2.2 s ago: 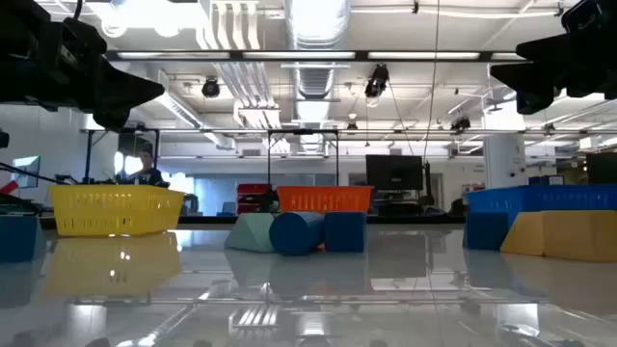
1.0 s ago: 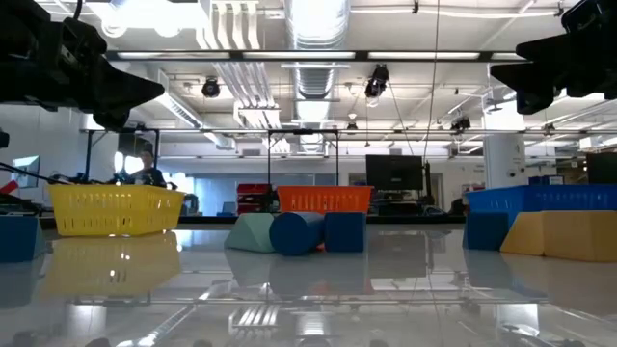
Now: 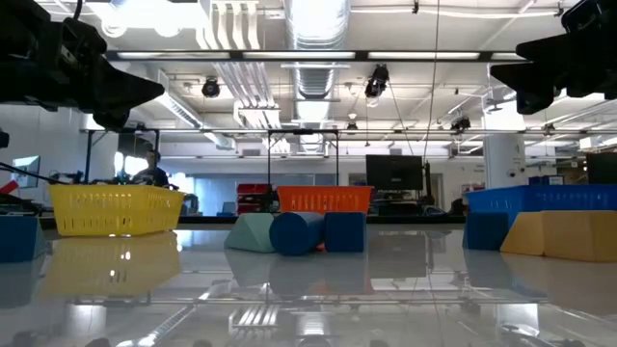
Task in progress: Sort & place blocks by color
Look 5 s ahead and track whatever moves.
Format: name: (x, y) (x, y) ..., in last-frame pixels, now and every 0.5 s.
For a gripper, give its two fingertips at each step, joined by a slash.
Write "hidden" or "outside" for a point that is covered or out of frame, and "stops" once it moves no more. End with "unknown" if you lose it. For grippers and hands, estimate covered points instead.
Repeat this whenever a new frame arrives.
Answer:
robot's left gripper: (160, 96)/(160, 95) (160, 96)/(160, 95) (160, 96)/(160, 95) (161, 68)/(161, 67) (158, 46)/(158, 44) (159, 40)/(158, 39) (154, 10)/(154, 9) (163, 26)/(163, 25) stops
robot's right gripper: (513, 77)/(491, 91) (513, 77)/(491, 91) (512, 67)/(490, 83) (512, 61)/(490, 81) (498, 38)/(483, 64) (485, 50)/(477, 69) (481, 48)/(482, 64) (477, 44)/(476, 62) (444, 10)/(445, 26) (406, 20)/(410, 35) (382, 12)/(384, 28)

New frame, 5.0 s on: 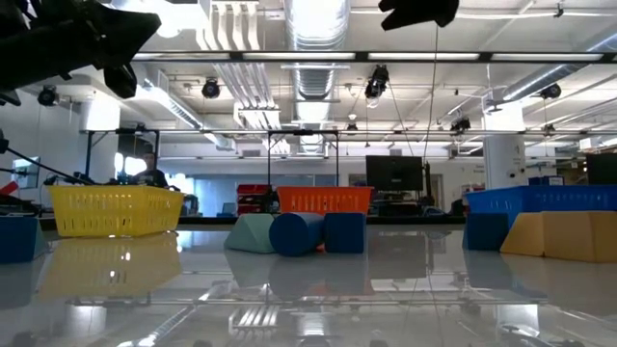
blue rectangular block: (345, 232) (345, 232) (345, 232) (345, 232) (345, 232) (346, 233) (350, 233) (360, 222) (356, 148) (323, 80) (321, 93)
blue cylinder: (297, 234) (297, 234) (297, 234) (297, 234) (297, 234) (297, 234) (297, 234) (301, 235) (309, 235) stops
robot's right gripper: (382, 12)/(384, 28) (369, 21)/(362, 34) (361, 82)/(345, 79) (360, 114)/(328, 103) (378, 187)/(332, 175) (379, 215)/(335, 209) (379, 233)/(349, 231) (383, 230)/(361, 229) (388, 165)/(369, 168) (323, 57)/(320, 66) (358, 103)/(358, 107)

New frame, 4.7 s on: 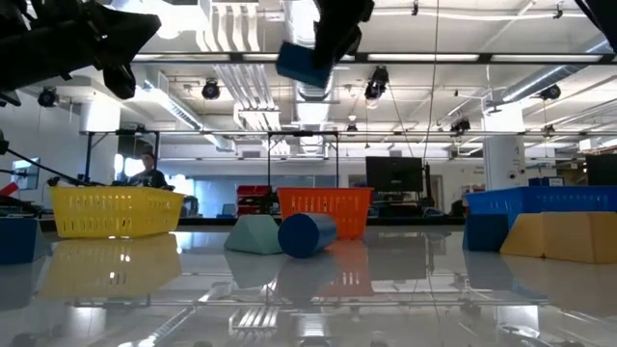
blue rectangular block: (305, 65) (332, 113) (321, 168) hidden hidden hidden hidden hidden hidden hidden hidden
robot's left gripper: (164, 27)/(163, 26) (164, 27)/(164, 26) (164, 28)/(164, 26) (164, 28)/(164, 26) (164, 28)/(164, 26) (168, 33)/(168, 32) (191, 26)/(191, 25) outside (151, 76)/(151, 76) outside outside
robot's right gripper: (324, 70)/(324, 77) (348, 114)/(349, 118) (336, 168)/(338, 168) (330, 201)/(330, 200) (331, 201)/(331, 199) (323, 116)/(323, 121) (321, 29)/(316, 36) outside outside stops

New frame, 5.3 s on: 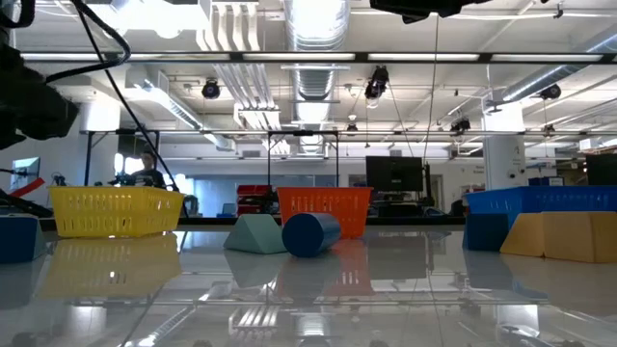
pale green block: hidden hidden hidden hidden hidden hidden hidden hidden (1, 106) (12, 94) (42, 108)
robot's left gripper: outside outside outside outside outside outside outside outside outside outside (115, 78)/(130, 71)

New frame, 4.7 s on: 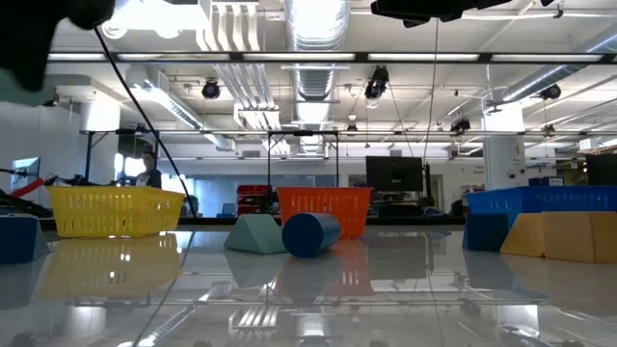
pale green block: (19, 86) (57, 123) (94, 161) (124, 191) hidden hidden hidden hidden hidden hidden hidden
robot's left gripper: (21, 95)/(40, 89) (131, 99)/(144, 95) (121, 161)/(132, 165) (130, 185)/(141, 188) (127, 184)/(145, 189) (228, 134)/(243, 126) (280, 16)/(272, 1) (246, 15)/outside (234, 19)/(228, 3) stops
robot's right gripper: (378, 6)/(374, 8) (379, 9)/(375, 11) (390, 15)/(386, 17) (395, 13)/(391, 15) (395, 13)/(391, 15) (400, 32)/(396, 35) (393, 6)/(390, 13) outside (364, 2)/(363, 9) (450, 111)/(448, 114) (540, 156)/(543, 163)

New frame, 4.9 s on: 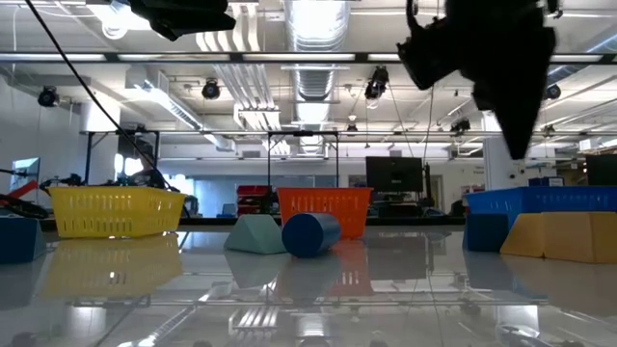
yellow-orange block: (583, 237) (583, 237) (583, 237) (582, 238) (577, 215) (547, 124) hidden hidden hidden hidden hidden
robot's right gripper: (518, 153)/(519, 158) (573, 180)/(599, 182) (560, 227)/(586, 226) (560, 234)/(578, 233) (573, 227)/(583, 227) (537, 118)/(546, 119) (499, 155)/(505, 152) (521, 201)/(528, 197) (504, 198)/(514, 194) (442, 143)/(452, 145) (337, 56)/(339, 64)

